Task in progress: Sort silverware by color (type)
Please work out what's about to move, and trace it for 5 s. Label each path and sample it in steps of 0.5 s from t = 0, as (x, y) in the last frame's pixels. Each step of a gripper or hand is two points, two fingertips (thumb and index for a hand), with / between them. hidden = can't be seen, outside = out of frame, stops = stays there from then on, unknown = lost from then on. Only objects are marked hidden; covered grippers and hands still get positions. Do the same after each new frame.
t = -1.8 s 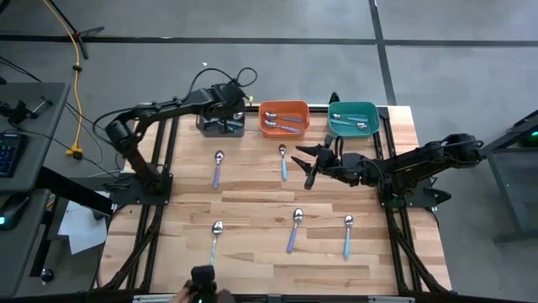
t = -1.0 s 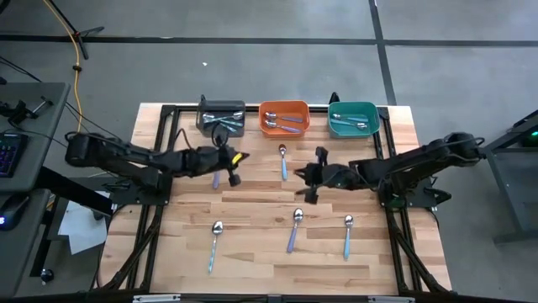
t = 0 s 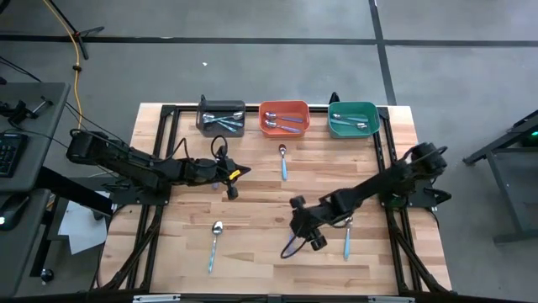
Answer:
purple-handled spoon: (294, 230) (294, 230) (296, 220) (282, 167) (282, 122) (283, 115) (284, 117) stops
robot's right gripper: (296, 235)/(291, 224) (298, 229)/(293, 222) (298, 218)/(297, 218) (291, 170)/(291, 169) (283, 122)/(284, 121) (286, 122)/(287, 122) (286, 119)/(288, 115) (282, 121)/(282, 121) (287, 145)/(287, 144) (285, 154)/(289, 151) (283, 159)/(288, 156)

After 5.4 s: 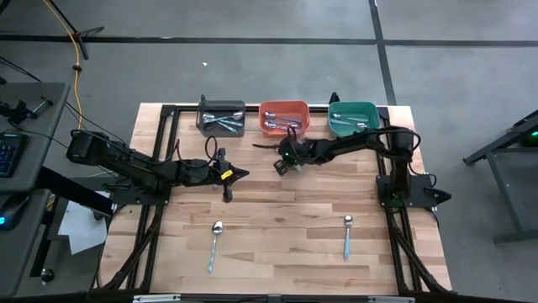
blue-handled spoon: (290, 157) (292, 155) hidden hidden (352, 124) stops
robot's left gripper: (249, 173)/(249, 173) (249, 173)/(249, 174) (248, 174)/(248, 174) (248, 174)/(248, 174) (248, 174)/(248, 174) (248, 174)/(248, 175) (248, 177)/(248, 178) (244, 192)/(244, 192) (222, 217)/(222, 218) (213, 232)/(216, 236) (212, 239)/(217, 243)
robot's right gripper: (284, 158)/(285, 158) (285, 157)/(285, 156) (341, 128)/(341, 128) (349, 119)/(349, 119) (347, 124)/(347, 123) (349, 114)/(351, 110) (316, 128)/(316, 128) (308, 163)/(308, 163) (308, 175)/(308, 175) (308, 182)/(308, 182) (308, 183)/(308, 183)

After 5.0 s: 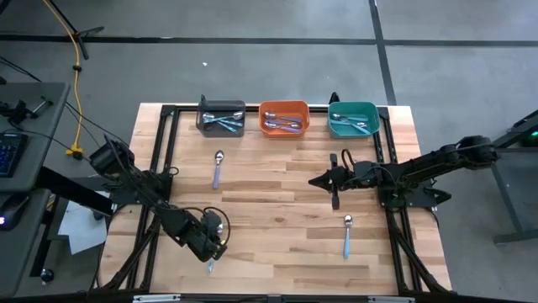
pale teal-handled spoon: (214, 246) (214, 243) (209, 231) (210, 184) (218, 130) (219, 116) (220, 118) stops
robot's left gripper: (212, 239)/(217, 243) (214, 228)/(216, 231) (215, 225)/(216, 225) (217, 180)/(217, 180) (225, 125)/(225, 125) (227, 112)/(227, 112) (227, 116)/(227, 116) (222, 109)/(223, 112) (233, 121)/(233, 122) (229, 163)/(230, 165) (213, 166)/(219, 170)

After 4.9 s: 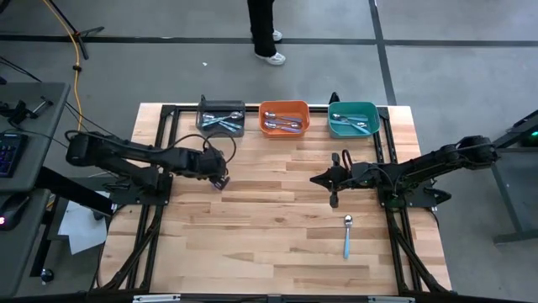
purple-handled spoon: (218, 169) (218, 169) (218, 169) (218, 169) (219, 169) (223, 166) (232, 152) (241, 130) (258, 113) (280, 112) (280, 117)
robot's left gripper: (213, 167)/(219, 172) (214, 161)/(220, 164) (216, 162)/(220, 164) (215, 162)/(220, 166) (219, 163)/(221, 165) (229, 166)/(229, 166) (240, 152)/(240, 152) (244, 125)/(244, 125) (264, 109)/(264, 109) (285, 109)/(285, 109) (282, 113)/(282, 113)
robot's right gripper: (310, 180)/(310, 180) (310, 180)/(310, 180) (310, 180)/(310, 180) (310, 180)/(310, 180) (310, 180)/(310, 180) (310, 180)/(310, 180) (309, 178)/(309, 178) (309, 160)/(309, 160) (311, 150)/(311, 150) stops

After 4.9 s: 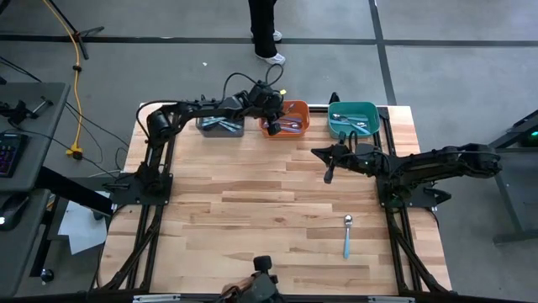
blue-handled spoon: (347, 237) (347, 237) (347, 237) (347, 237) (347, 237) (347, 237) (347, 237) (347, 236) (346, 232) (344, 223) hidden
hand on the left: (250, 290)/(252, 278) (249, 288)/(251, 276) (248, 301)/(247, 297) outside outside outside outside outside outside outside outside
robot's left gripper: (283, 114)/(283, 114) (282, 112)/(282, 114) (282, 113)/(282, 113) (265, 144)/(265, 144) (262, 159)/(262, 159) (262, 172)/(262, 172) (258, 175)/(258, 175) (258, 175)/(258, 175) (258, 178)/(258, 178) (253, 174)/(253, 174) (252, 177)/(252, 178)
robot's right gripper: (311, 150)/(311, 150) (311, 150)/(311, 150) (311, 151)/(311, 151) (312, 158)/(312, 158) (319, 172)/(319, 172) (335, 200)/(337, 197) (351, 218)/(356, 216) (344, 232)/(350, 230) (339, 223)/(344, 219) (337, 214)/(338, 212) (338, 198)/(338, 198)

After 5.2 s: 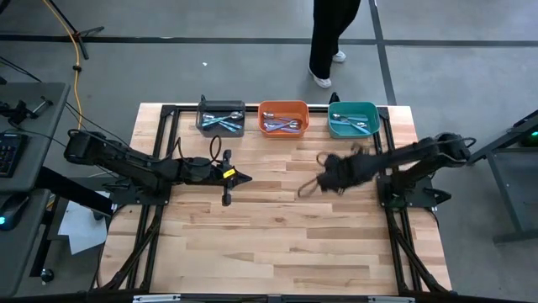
robot's left gripper: (252, 179)/(252, 179) (252, 179)/(252, 179) (252, 179)/(252, 179) (252, 179)/(252, 179) (252, 179)/(252, 179) (252, 181)/(252, 181) (245, 176)/(245, 176) (237, 175)/(237, 175) (226, 173)/(226, 173) (219, 171)/(219, 171) (215, 169)/(215, 169)
robot's right gripper: (344, 167)/(344, 167) (348, 120)/(348, 120) (350, 116)/(350, 116) (350, 117)/(350, 117) (347, 120)/(347, 120) (346, 119)/(347, 116) (344, 115)/(345, 113) (324, 107)/(324, 107) (292, 120)/(292, 120) (283, 141)/(283, 141) (301, 153)/(301, 153)

